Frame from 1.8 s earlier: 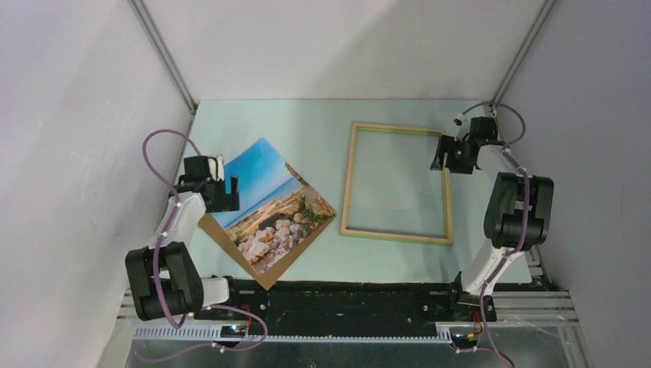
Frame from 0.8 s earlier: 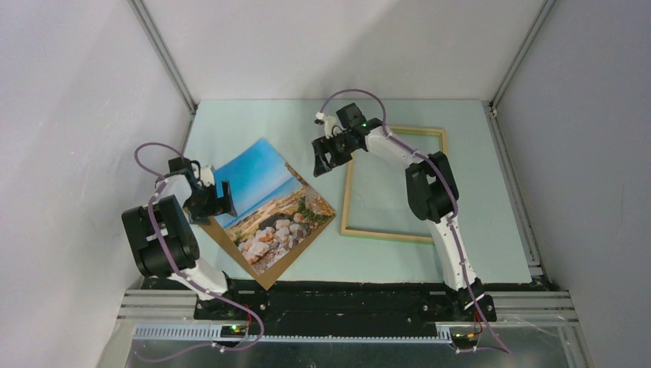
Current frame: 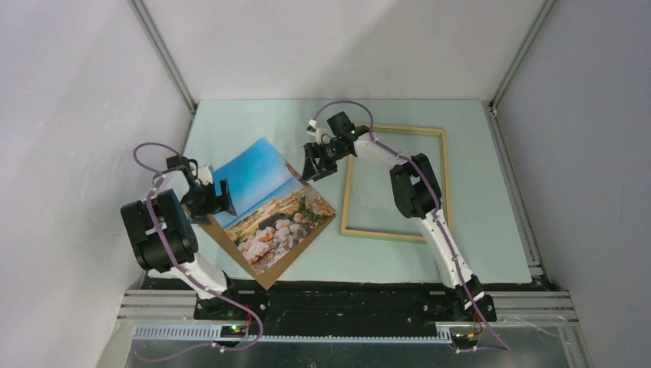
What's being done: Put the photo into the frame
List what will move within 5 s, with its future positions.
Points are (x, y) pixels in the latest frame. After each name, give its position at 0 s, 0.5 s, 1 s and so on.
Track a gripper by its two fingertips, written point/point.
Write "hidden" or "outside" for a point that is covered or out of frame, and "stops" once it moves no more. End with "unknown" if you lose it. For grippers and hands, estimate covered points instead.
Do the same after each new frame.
beach landscape photo: (263, 205) (264, 205) (268, 202) (277, 196) (298, 155) (318, 114) (305, 120) (296, 138) (291, 148) (289, 152) (287, 159)
robot's left gripper: (212, 223)/(236, 215) (217, 219)/(240, 212) (222, 216)/(244, 209) (230, 211)/(251, 204) (228, 189)/(251, 181) (248, 141)/(270, 134) (261, 125)/(280, 113) (270, 152)/(282, 134) (267, 149)/(279, 130) (266, 153)/(277, 133) (269, 155)/(279, 136)
robot's right gripper: (302, 182)/(313, 181) (295, 186)/(303, 187) (295, 184)/(300, 185) (302, 189)/(302, 189) (316, 152)/(316, 152) (330, 125)/(330, 125) (326, 116)/(326, 116) (309, 154)/(309, 154) (304, 159)/(304, 159) (299, 165)/(299, 164) (291, 172)/(293, 170)

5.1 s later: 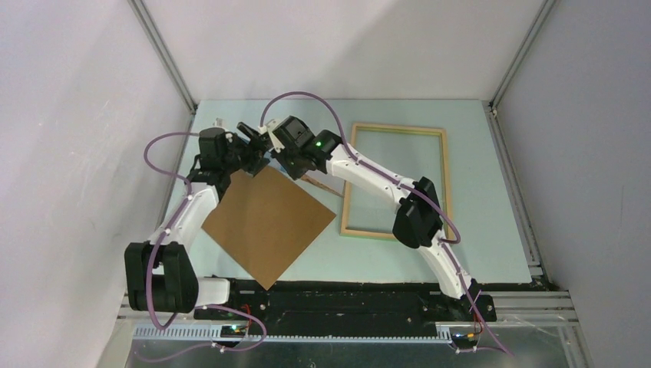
beach landscape photo: (287, 162) (289, 169) (284, 160) (278, 148) (283, 129) (357, 128) (403, 153) (396, 178) stops
robot's left gripper: (269, 159)/(279, 141) (271, 162)/(275, 155) (266, 160)/(266, 160) (264, 144)/(264, 144) (279, 118)/(279, 118) (359, 114)/(359, 114) (379, 141)/(379, 141) (362, 167)/(362, 167) (362, 159)/(362, 159) (365, 163)/(365, 163) (363, 164)/(366, 165)
robot's right gripper: (290, 174)/(292, 172) (286, 182)/(292, 177) (290, 184)/(305, 171) (320, 156)/(337, 144) (376, 140)/(396, 134) (424, 128)/(444, 128) (455, 138)/(474, 143) (454, 142)/(472, 147) (452, 154)/(470, 159) (449, 162)/(466, 166) (441, 171)/(456, 174)

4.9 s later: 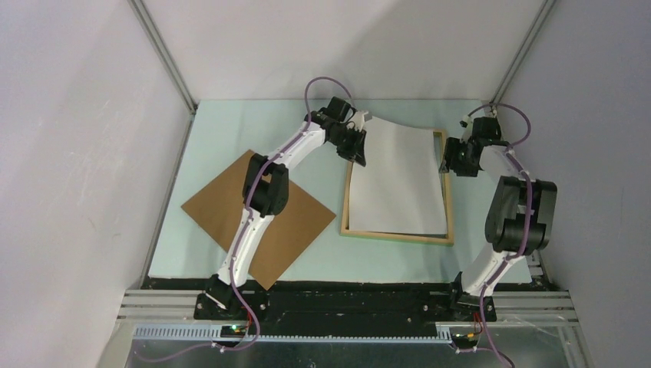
robot's left gripper: (363, 164)/(366, 165) (361, 164)/(367, 166) (357, 163)/(369, 166) (352, 167)/(366, 171) (351, 168)/(364, 171) (349, 167)/(364, 171) (349, 165)/(365, 171) (347, 164)/(363, 170) (342, 163)/(361, 170) (334, 160)/(355, 168) (319, 158)/(342, 168)
robot's right gripper: (441, 170)/(457, 174) (439, 166)/(452, 168) (441, 168)/(446, 169) (438, 167)/(441, 168) (436, 167)/(440, 167) (434, 166)/(441, 167) (435, 165)/(444, 166) (436, 164)/(446, 165) (436, 164)/(445, 166) (434, 164)/(444, 166) (422, 161)/(435, 161)

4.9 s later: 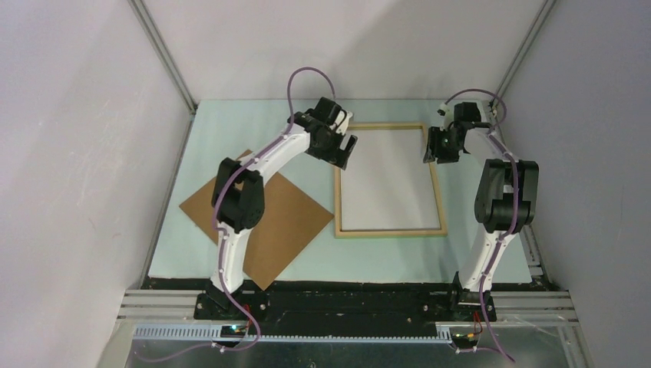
robot's left gripper: (322, 158)/(345, 168) (285, 176)/(308, 189) (262, 176)/(287, 189) (257, 177)/(283, 189) (254, 178)/(280, 190) (239, 187)/(266, 196) (206, 211)/(235, 210) (196, 230)/(222, 222) (199, 233)/(224, 224) (207, 227)/(229, 215) (211, 222)/(231, 209)
robot's right gripper: (424, 161)/(436, 162) (400, 167)/(415, 163) (389, 177)/(403, 170) (386, 179)/(400, 172) (385, 179)/(399, 172) (377, 171)/(395, 161) (326, 156)/(346, 142) (293, 181)/(309, 168) (292, 185)/(309, 176) (287, 187)/(301, 183) (288, 185)/(301, 185)

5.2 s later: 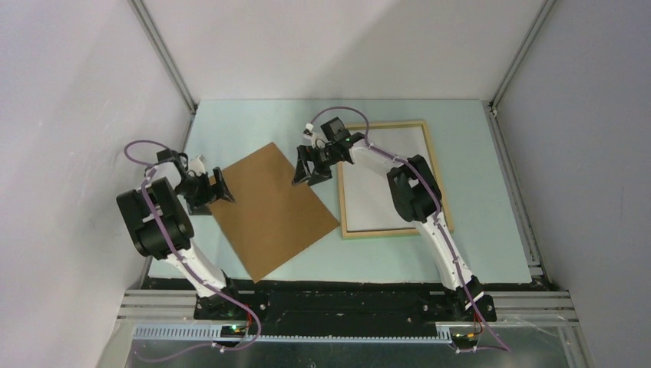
brown backing board: (267, 209) (274, 203) (281, 196) (285, 193) (286, 190) (282, 177) (276, 171) (271, 175) (265, 175) (252, 173) (239, 170)
robot's left gripper: (214, 212)/(235, 201) (230, 185)/(252, 177) (228, 192)/(251, 184) (236, 194)/(258, 185) (240, 187)/(259, 178) (239, 161)/(257, 156) (246, 152)/(262, 147) (250, 159)/(266, 153) (247, 163)/(253, 162) (245, 158)/(245, 158) (230, 148)/(230, 148)
robot's right gripper: (293, 185)/(307, 186) (307, 185)/(325, 183) (312, 181)/(332, 178) (311, 180)/(329, 179) (312, 179)/(329, 179) (312, 178)/(327, 180) (308, 179)/(320, 182) (304, 186)/(314, 190) (304, 186)/(314, 191) (305, 185)/(316, 190) (310, 176)/(322, 180)

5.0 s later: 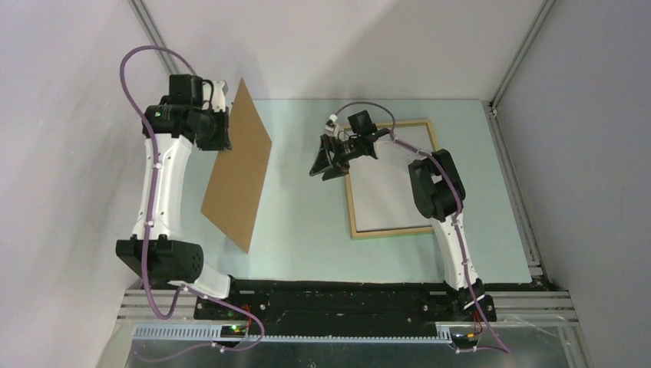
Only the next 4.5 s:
brown backing board: (238, 170) (245, 170) (249, 171) (252, 171) (261, 174) (273, 178) (284, 185) (303, 182) (338, 164) (379, 165)
robot's left gripper: (231, 147)/(231, 147) (239, 150)/(239, 150) (243, 150)/(249, 150) (246, 152)/(266, 153) (256, 164)/(276, 167) (265, 169)/(283, 172) (264, 171)/(281, 174) (252, 170)/(271, 174) (253, 160)/(273, 163) (271, 153)/(292, 155)
robot's right gripper: (310, 175)/(322, 179) (307, 169)/(319, 174) (303, 167)/(315, 172) (289, 146)/(300, 151) (278, 138)/(287, 144) (278, 145)/(290, 149) (299, 159)/(303, 160) (324, 160)/(324, 160) (370, 140)/(370, 140) (417, 145)/(417, 145)

